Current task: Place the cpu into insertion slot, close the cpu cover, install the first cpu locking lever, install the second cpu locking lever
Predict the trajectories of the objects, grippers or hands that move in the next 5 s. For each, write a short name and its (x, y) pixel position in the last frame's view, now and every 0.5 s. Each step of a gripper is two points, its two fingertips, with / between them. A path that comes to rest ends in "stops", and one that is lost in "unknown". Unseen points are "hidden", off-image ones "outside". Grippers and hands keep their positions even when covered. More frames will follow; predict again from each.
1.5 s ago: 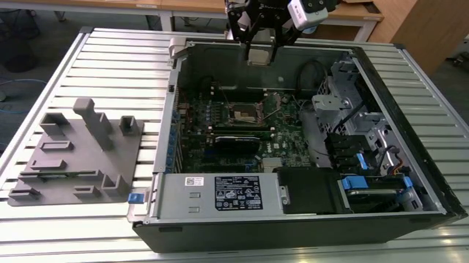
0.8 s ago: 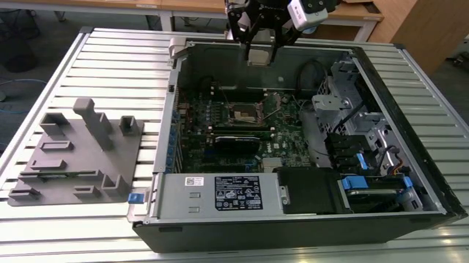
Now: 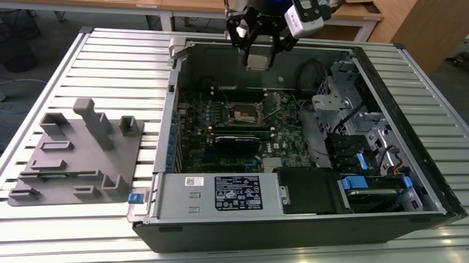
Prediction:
silver CPU chip: (257, 63) (257, 64) (257, 65) (257, 65) (257, 66) (257, 69) (256, 71) (256, 74) (256, 76) stops
gripper: (267, 73)/(246, 72) (266, 75)/(246, 74) (266, 75)/(246, 74) (266, 75)/(246, 74) (266, 76)/(246, 75) (266, 78)/(246, 77) (266, 81)/(246, 80) (265, 83)/(245, 83) (265, 85)/(245, 85) stops

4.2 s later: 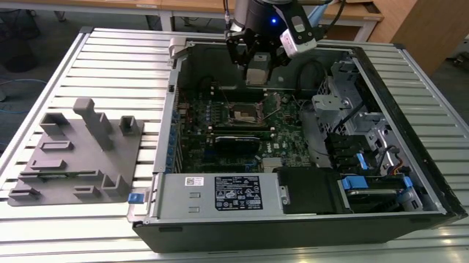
silver CPU chip: (256, 77) (256, 78) (255, 79) (255, 80) (255, 81) (255, 82) (255, 84) (255, 87) (254, 89) stops
gripper: (265, 85)/(245, 85) (265, 86)/(245, 86) (265, 88)/(245, 88) (264, 89)/(245, 89) (264, 89)/(245, 89) (264, 90)/(245, 90) (264, 92)/(245, 92) (264, 94)/(245, 94) (263, 96)/(245, 97) stops

